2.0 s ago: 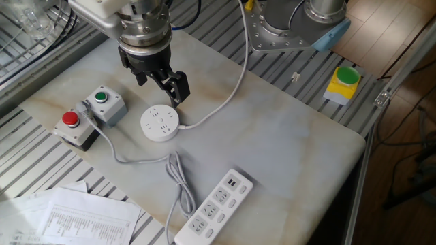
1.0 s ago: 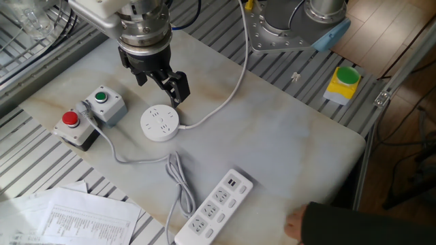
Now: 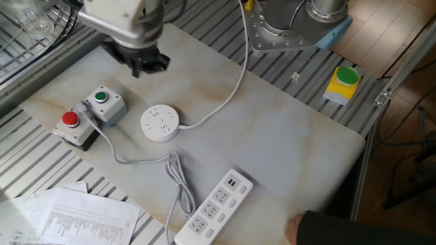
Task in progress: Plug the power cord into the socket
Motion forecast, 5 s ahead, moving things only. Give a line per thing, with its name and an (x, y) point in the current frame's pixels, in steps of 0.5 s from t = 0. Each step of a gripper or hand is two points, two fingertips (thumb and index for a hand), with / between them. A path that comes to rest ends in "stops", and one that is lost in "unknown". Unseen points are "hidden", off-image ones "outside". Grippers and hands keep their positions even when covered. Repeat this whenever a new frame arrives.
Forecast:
hand on the right: (287, 236)/(289, 223) (287, 236)/(289, 223) (287, 236)/(289, 223) (287, 236)/(289, 223) (287, 236)/(289, 223) (287, 236)/(289, 223) (287, 236)/(289, 223) (287, 236)/(289, 223) (287, 236)/(289, 223) (287, 236)/(289, 223) (282, 229)/(279, 206)
gripper: (137, 72)/(136, 71) (120, 80)/(120, 80) (106, 77)/(105, 77) (121, 76)/(120, 75) (132, 69)/(132, 69) (132, 71)/(125, 70) (119, 79)/(110, 79) (102, 82)/(101, 82) (113, 82)/(86, 82) (92, 85)/(66, 88) (85, 94)/(59, 99)

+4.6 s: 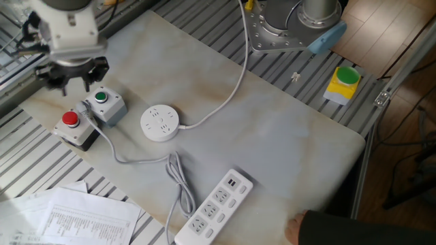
hand on the right: (287, 236)/(289, 223) (280, 227)/(276, 202) (273, 217)/(264, 181) (273, 215)/(263, 178) (288, 232)/(291, 219) stops
gripper: (90, 87)/(64, 91) (84, 95)/(58, 100) (86, 97)/(61, 103) (88, 100)/(64, 106) (90, 103)/(67, 109) (92, 104)/(70, 110) (92, 104)/(70, 109) (90, 102)/(68, 107) (90, 100)/(68, 106) (92, 101)/(71, 106) (93, 102)/(72, 107)

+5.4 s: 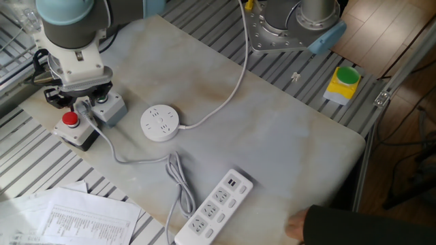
grey power cord plug: (83, 108) (81, 110) (78, 109) (87, 108) (96, 106) (108, 111) (124, 116) (122, 115) (116, 114) (106, 112) (96, 111)
hand on the right: (286, 232)/(289, 220) (286, 232)/(289, 220) (286, 232)/(289, 220) (286, 232)/(289, 220) (286, 232)/(289, 220) (286, 232)/(289, 220) (286, 232)/(289, 220) (272, 188)/(268, 172) (246, 148)/(238, 130) (218, 132)/(213, 119) (215, 144)/(209, 136)
gripper: (93, 103)/(74, 108) (86, 107)/(81, 108) (81, 107)/(81, 107) (84, 99)/(84, 99) (101, 105)/(101, 105) (122, 111)/(121, 111) (129, 117)/(129, 117) (128, 116)/(128, 116) (123, 113)/(123, 113) (112, 111)/(111, 111) (101, 108)/(101, 108)

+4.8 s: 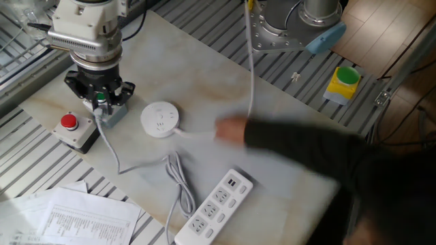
grey power cord plug: (99, 112) (91, 111) (102, 111) (112, 112) (108, 114) (104, 116) (111, 118) (121, 119) (124, 115) (127, 112) (132, 114)
round white power socket: (160, 119) (156, 117) (154, 117) stops
hand on the right: (216, 139)/(215, 132) (213, 151)/(200, 143) (215, 152)/(206, 146) (216, 154)/(212, 149) (212, 158)/(208, 153) (209, 162)/(205, 157) stops
gripper: (104, 109)/(104, 109) (96, 109)/(95, 109) (99, 111)/(98, 111) (119, 110)/(118, 110) (116, 112)/(115, 111) (108, 114)/(108, 113) (121, 120)/(121, 120) (128, 120)/(127, 120) (132, 114)/(131, 113) (131, 109)/(131, 109) (138, 113)/(138, 113)

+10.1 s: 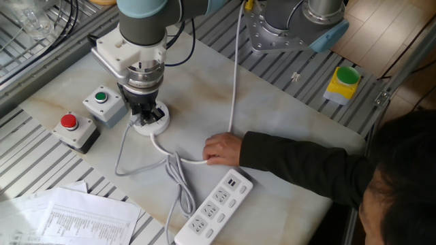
hand on the left: outside outside outside outside outside outside (156, 167)/(129, 159) (141, 155)/(126, 148) (129, 145)/(123, 139) stops
gripper: (141, 120)/(140, 119) (141, 119)/(141, 119) (142, 120)/(138, 116) (144, 124)/(136, 116) (145, 126)/(134, 117) (146, 127)/(134, 117) (147, 127)/(135, 118) (145, 125)/(132, 116) (143, 124)/(131, 116) (143, 123)/(131, 116) (139, 119)/(137, 118)

